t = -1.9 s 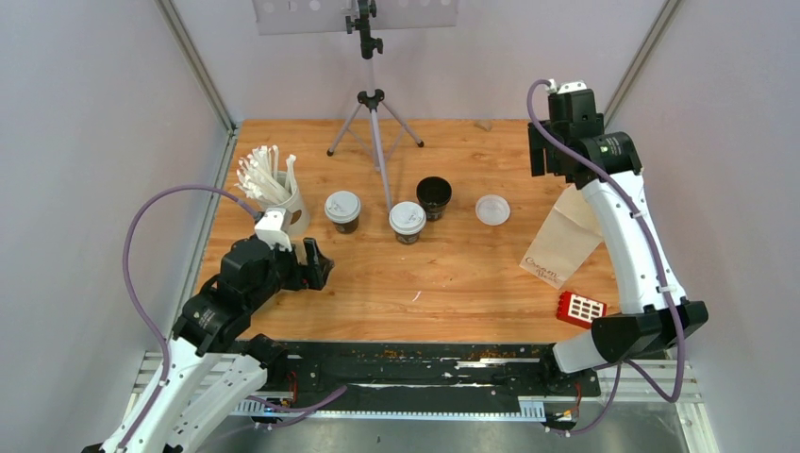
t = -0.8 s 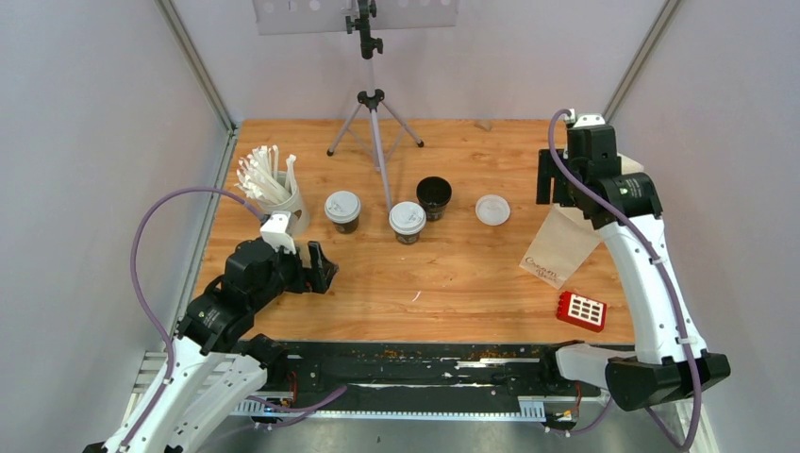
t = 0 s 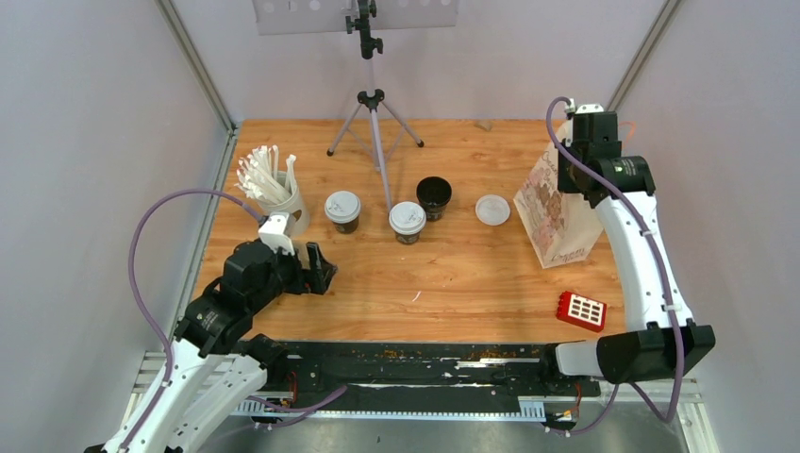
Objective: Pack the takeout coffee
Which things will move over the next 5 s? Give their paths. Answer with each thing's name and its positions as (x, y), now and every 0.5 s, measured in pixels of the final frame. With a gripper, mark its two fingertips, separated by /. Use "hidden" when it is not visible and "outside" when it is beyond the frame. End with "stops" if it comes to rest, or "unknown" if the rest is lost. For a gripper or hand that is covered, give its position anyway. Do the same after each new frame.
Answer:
paper bag with orange handles: (564, 203) (575, 179) (477, 224) (436, 240) (409, 250) stops
robot's left gripper: (302, 263)/(335, 266) (289, 252)/(325, 249) (287, 254)/(320, 244) (278, 263)/(305, 241) (274, 270)/(295, 243) (274, 277)/(286, 246) (272, 272)/(273, 244) (266, 281)/(263, 260) (271, 282)/(268, 266) stops
robot's right gripper: (569, 181)/(571, 181) (561, 174)/(562, 174) (500, 235)/(501, 233) (446, 265)/(446, 264) (417, 270)/(417, 268) (414, 278)/(422, 240) (439, 276)/(458, 225) (443, 274)/(463, 226) (447, 277)/(467, 229) (451, 279)/(470, 230) (445, 279)/(463, 231)

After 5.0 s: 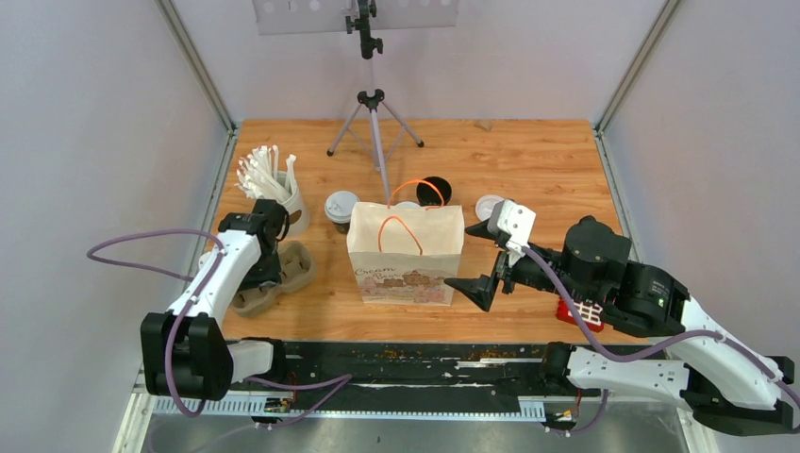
robot's right gripper: (444, 279)/(463, 231) (442, 279)/(460, 231) (440, 284)/(458, 237) (439, 287)/(456, 240) (440, 289)/(456, 241) (438, 290)/(453, 241) (437, 290)/(451, 241) (437, 292)/(451, 243) stops

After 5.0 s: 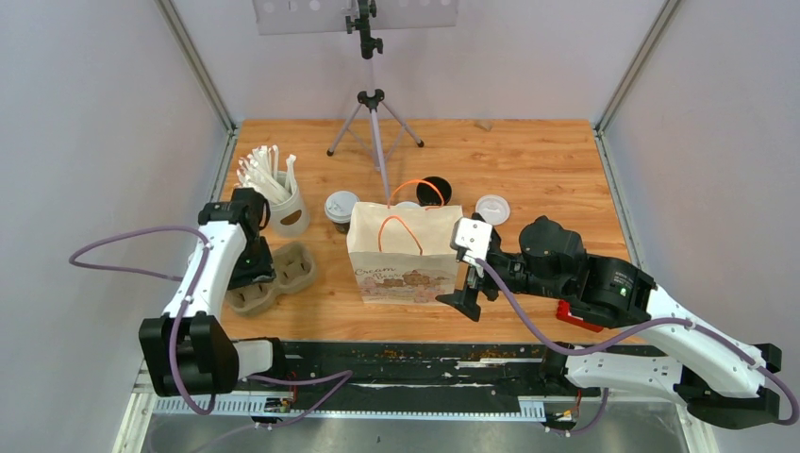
brown pulp cup carrier: (271, 277) (271, 277) (271, 277) (269, 273) (270, 279) (271, 280) (271, 277) (268, 271) (260, 262) (265, 210) (295, 161)
robot's left gripper: (267, 282)/(262, 264) (268, 286)/(262, 268) (271, 284)/(266, 271) (268, 279)/(264, 269) (265, 275)/(262, 264) (271, 284)/(269, 274) (272, 281)/(271, 270) (266, 273)/(265, 266) (254, 268)/(254, 261) (264, 225)/(267, 216) (287, 157)/(294, 153)
robot's right gripper: (436, 297)/(449, 247) (437, 296)/(449, 246) (437, 296)/(449, 247) (437, 297)/(449, 247) (432, 295)/(446, 246) (424, 294)/(439, 247) (417, 291)/(431, 244) (416, 283)/(429, 234) (421, 273)/(436, 223) (426, 259)/(447, 210) (433, 243)/(461, 196)

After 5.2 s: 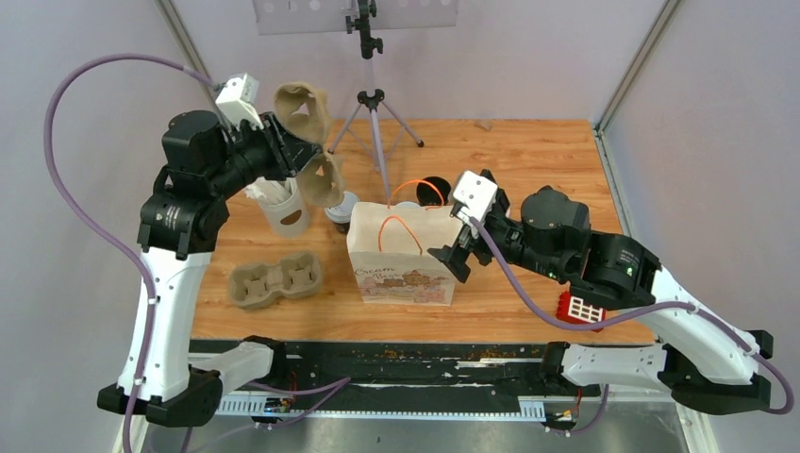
brown pulp cup carrier: (310, 145) (348, 162) (367, 183) (383, 204) (396, 205) (403, 211) (406, 216) (408, 218) (411, 218) (408, 226) (404, 239)
robot's left gripper: (308, 146)/(316, 146) (349, 165)/(356, 170) (366, 183)/(372, 189) (380, 205)/(385, 212) (394, 204)/(398, 212) (399, 208)/(402, 216) (400, 216)/(403, 224) (409, 212)/(411, 221) (411, 215)/(412, 224) (405, 225)/(406, 234) (403, 237)/(404, 246)
robot's right gripper: (429, 249)/(455, 201) (399, 254)/(417, 206) (392, 231)/(398, 208) (405, 244)/(405, 243) (409, 260)/(408, 258) (413, 270)/(413, 269) (415, 275)/(415, 274) (416, 278)/(415, 276) (423, 287)/(422, 285) stops

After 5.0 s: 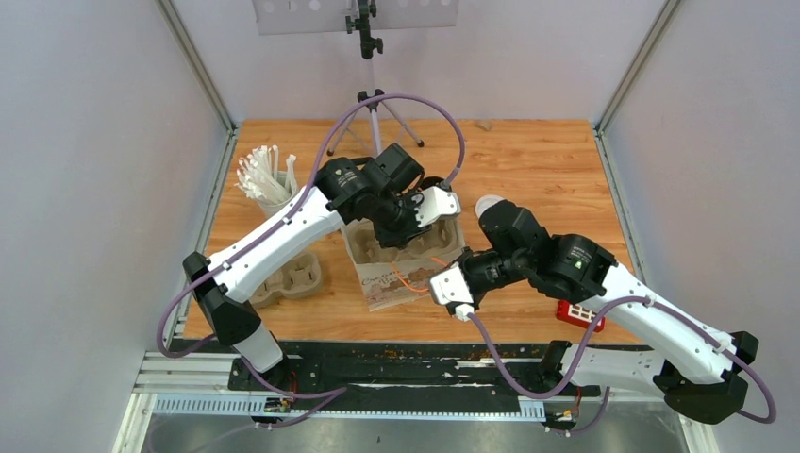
paper bag with orange handles: (406, 254) (406, 254) (407, 253) (406, 252) (407, 253) (405, 253) (409, 254) (417, 251) (424, 249) (419, 254) (416, 259)
brown pulp cup carrier: (404, 240) (404, 246) (405, 249) hidden hidden hidden hidden hidden hidden (420, 264) (416, 267)
robot's left gripper: (402, 238)/(404, 246) (405, 244)/(407, 252) (407, 235)/(412, 258) (407, 202)/(421, 241) (353, 165)/(389, 195) (295, 190)/(340, 201) (280, 213)/(318, 221) (315, 226)/(347, 234) (353, 229)/(373, 235) (351, 227)/(374, 233) (343, 233)/(365, 238)
robot's right gripper: (427, 288)/(426, 286) (428, 290)/(427, 288) (426, 288)/(425, 286) (426, 289)/(425, 285) (422, 284)/(420, 260) (409, 271)/(420, 221) (405, 216)/(437, 198) (446, 201)/(465, 197) (464, 209)/(466, 208) (456, 221)/(458, 221) (454, 224)/(457, 224)

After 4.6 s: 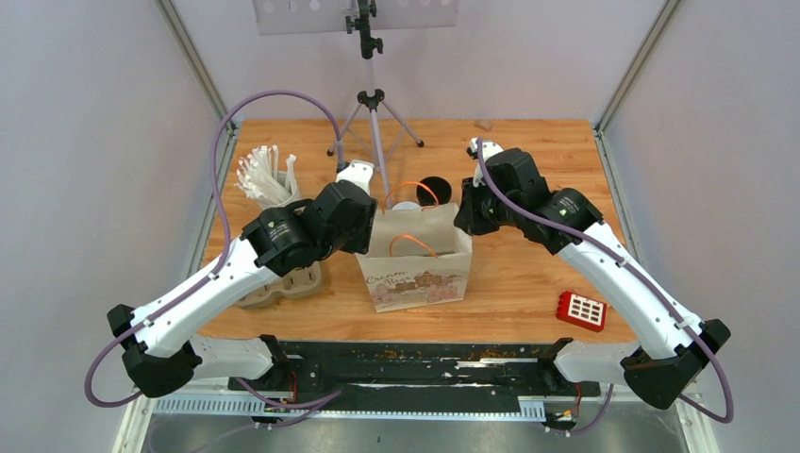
paper bag with orange handles: (415, 257) (416, 260) (391, 268) (372, 273) (363, 275) stops
brown pulp cup carrier: (416, 267) (416, 268) (390, 277) (371, 283) (365, 285) stops
robot's left gripper: (351, 228)/(369, 233) (345, 235)/(363, 239) (337, 247)/(337, 247) (323, 250)/(323, 250) (310, 254)/(310, 254) (307, 255)/(307, 255) stops
robot's right gripper: (455, 222)/(457, 221) (454, 226)/(457, 225) (441, 221)/(473, 215) (451, 186)/(487, 181) (415, 194)/(443, 185) (393, 206)/(420, 194) (397, 219)/(426, 206) (398, 221)/(426, 208) (399, 224)/(423, 213) (399, 224)/(421, 214) (394, 218)/(420, 206)

